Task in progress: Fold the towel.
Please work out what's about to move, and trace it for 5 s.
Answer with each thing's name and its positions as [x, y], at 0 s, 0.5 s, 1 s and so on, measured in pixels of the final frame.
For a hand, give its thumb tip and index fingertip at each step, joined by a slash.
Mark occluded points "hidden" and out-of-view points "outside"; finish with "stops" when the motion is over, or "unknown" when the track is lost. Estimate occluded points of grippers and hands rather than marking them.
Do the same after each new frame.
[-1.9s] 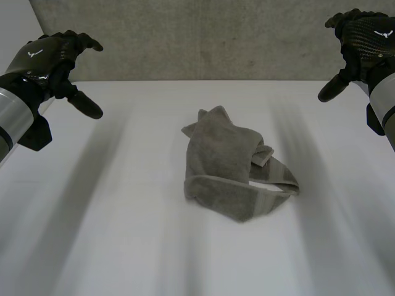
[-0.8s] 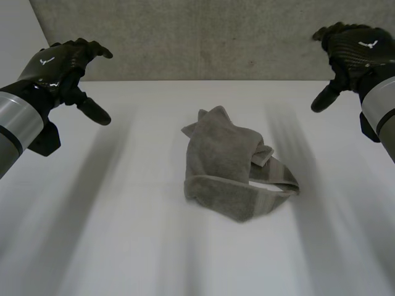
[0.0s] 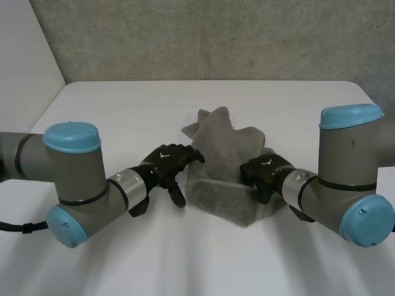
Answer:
gray towel: [233, 169] [238, 158] [214, 62] [173, 170] [168, 184] [167, 184] [165, 187] [164, 187] [164, 187] [165, 187] [171, 183]
left hand: [183, 205]/[203, 161] [211, 191]/[218, 174] [176, 9]/[187, 0] [184, 169]/[200, 148] [149, 209]/[171, 187] [132, 234]/[147, 206] [109, 231]/[120, 198] [91, 237]/[108, 189] [90, 248]/[111, 204] [94, 239]/[110, 209] [90, 212]/[102, 193]
right hand: [262, 200]/[246, 183] [276, 162]/[261, 144] outside [285, 150]/[258, 125] [292, 166]/[273, 144] [291, 166]/[278, 148] [291, 172]/[279, 154] [291, 172]/[278, 155] [288, 174]/[276, 157] stops

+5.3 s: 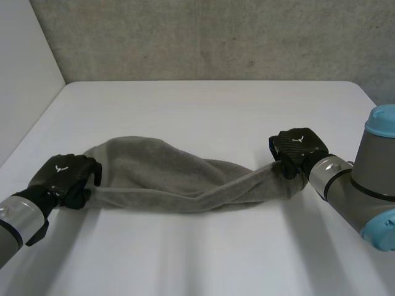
gray towel: [174, 180] [170, 184] [169, 185] [169, 183] [177, 173] [183, 179] [205, 76] [210, 116] [216, 140] [225, 148] [220, 150]
left hand: [88, 196]/[98, 184] [97, 215]/[105, 203] [95, 221]/[102, 206] [89, 221]/[98, 206] [78, 181]/[87, 167] [82, 162]/[89, 150] outside [95, 124]/[101, 113] [102, 120]/[108, 111] [111, 115]/[116, 108] [109, 121]/[115, 102]
right hand: [289, 176]/[276, 159] [289, 178]/[276, 160] [289, 178]/[276, 161] [291, 176]/[278, 159] [303, 160]/[290, 144] [312, 175]/[295, 158] [320, 46]/[306, 33] [327, 107]/[310, 90] [329, 131]/[311, 113] [329, 131]/[312, 113] [320, 132]/[299, 104]

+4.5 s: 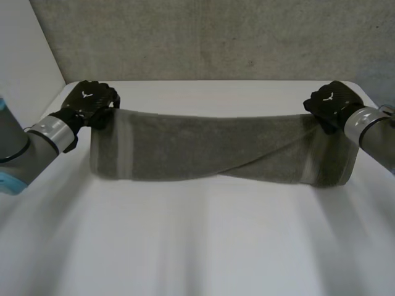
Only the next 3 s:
gray towel: [225, 148] [220, 150] [216, 152] [216, 152] [216, 152] [245, 156] [284, 160]
left hand: [111, 115]/[116, 108] [109, 121]/[115, 102] [107, 128]/[114, 96] [112, 156]/[122, 118] [116, 178]/[128, 134] [113, 174]/[124, 129] [110, 171]/[120, 125]
right hand: [329, 131]/[312, 113] [320, 132]/[299, 104] [311, 133]/[287, 96] [314, 162]/[294, 125] [320, 182]/[304, 152] outside outside

